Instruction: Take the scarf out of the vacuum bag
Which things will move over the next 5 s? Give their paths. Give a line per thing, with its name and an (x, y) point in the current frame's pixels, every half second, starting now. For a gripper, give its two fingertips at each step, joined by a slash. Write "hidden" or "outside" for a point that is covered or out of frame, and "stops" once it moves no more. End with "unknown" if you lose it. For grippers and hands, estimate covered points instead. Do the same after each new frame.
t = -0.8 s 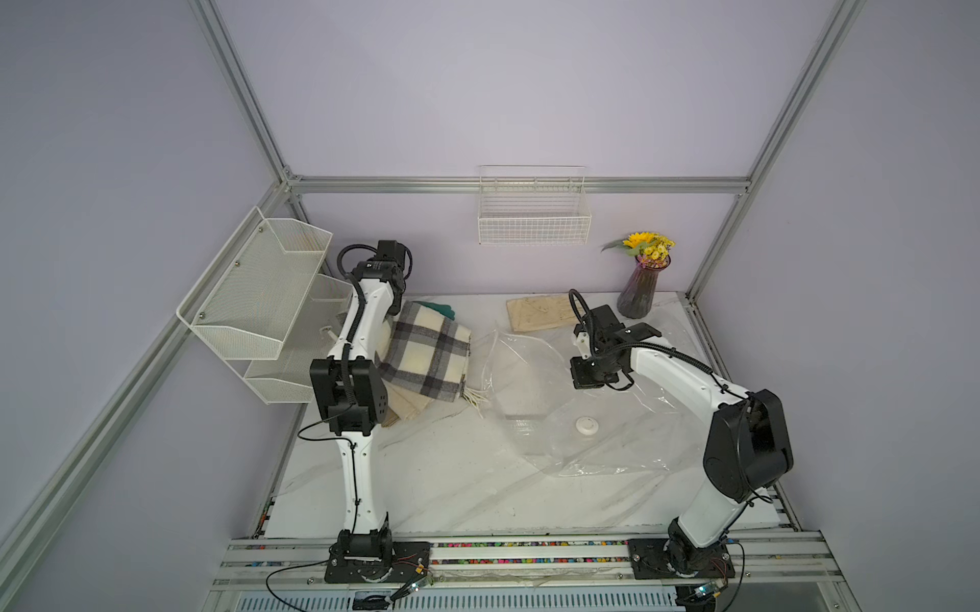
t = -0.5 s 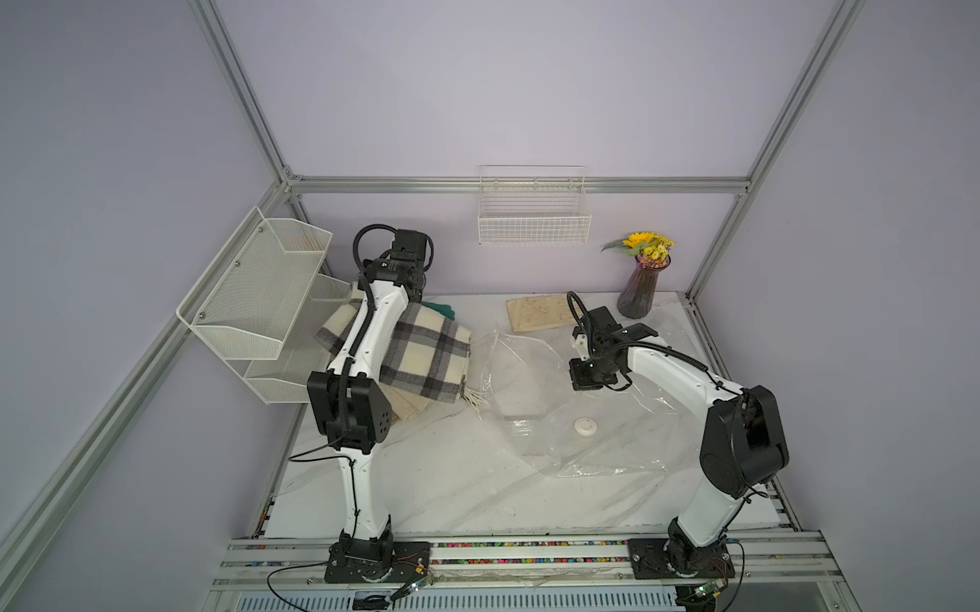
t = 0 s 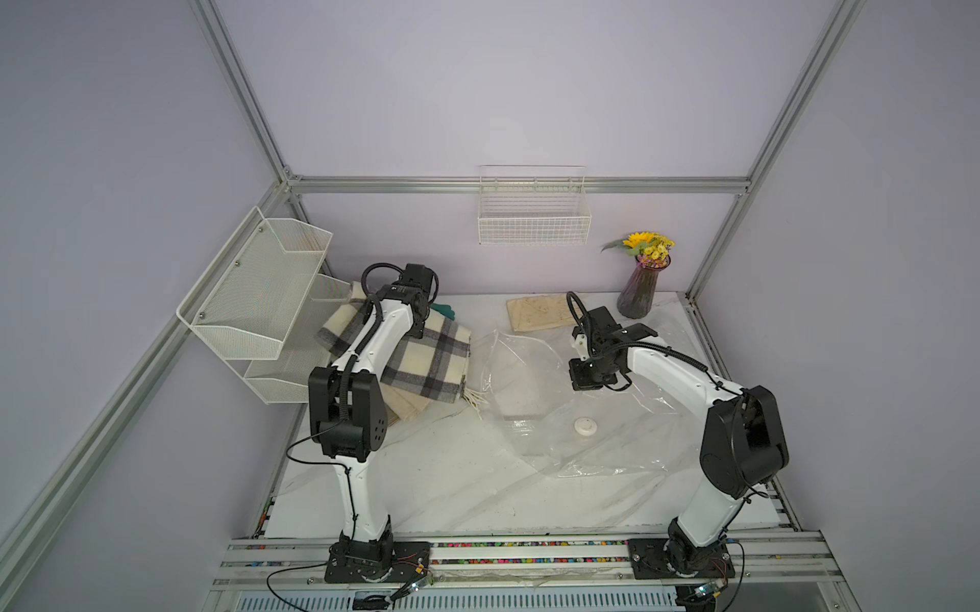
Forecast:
robot's left gripper: (368, 316)/(405, 327) (349, 338)/(387, 338) (364, 345)/(368, 345) (368, 329)/(374, 329) (363, 319)/(370, 320) (354, 337)/(394, 341) (365, 348)/(405, 354) (376, 324)/(419, 321) (397, 327)/(436, 320) (499, 325)/(534, 323) (590, 357)/(628, 365)
robot's right gripper: (573, 386)/(574, 386) (573, 386)/(574, 386) (574, 388)/(574, 388) (574, 388)/(575, 388) (574, 388)/(574, 388) (574, 388)/(574, 388) (570, 385)/(577, 385) (535, 390)/(562, 382) (476, 409)/(500, 396) (613, 301)/(650, 314) (633, 344)/(660, 369)

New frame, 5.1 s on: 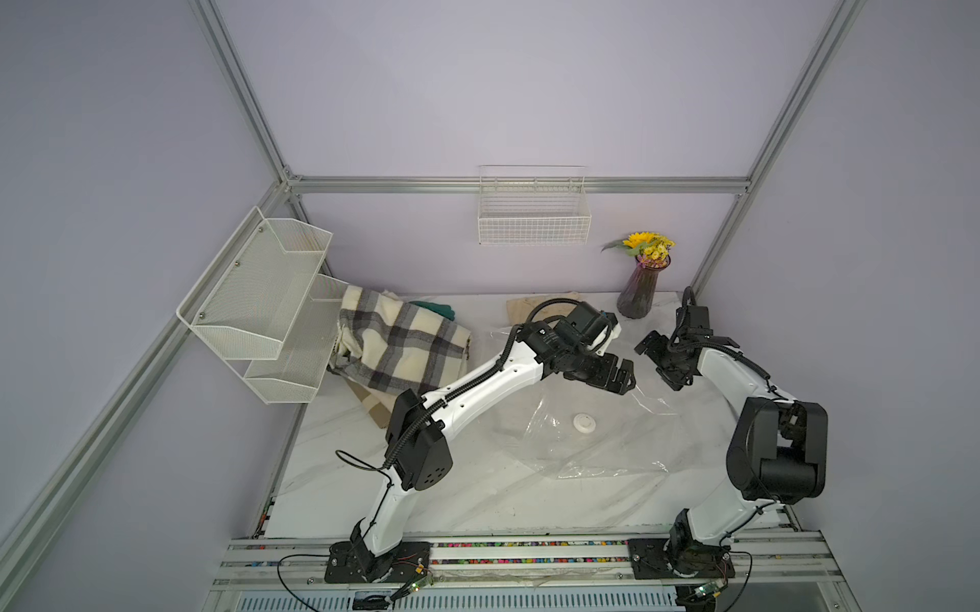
robot's left gripper: (595, 373)/(634, 383) (548, 381)/(585, 393) (491, 402)/(527, 410) (517, 406)/(555, 421) (510, 427)/(548, 448) (497, 466)/(523, 483) (473, 475)/(508, 501) (401, 335)/(453, 334) (341, 358)/(385, 348) (357, 382)/(396, 372) (360, 376)/(399, 367)
robot's right gripper: (636, 349)/(660, 376) (635, 360)/(655, 388) (637, 365)/(656, 394) (646, 351)/(668, 379) (642, 348)/(667, 374) (637, 348)/(662, 373) (633, 349)/(658, 373) (632, 313)/(661, 335) (628, 308)/(658, 325) (626, 367)/(662, 371) (622, 380)/(656, 384)

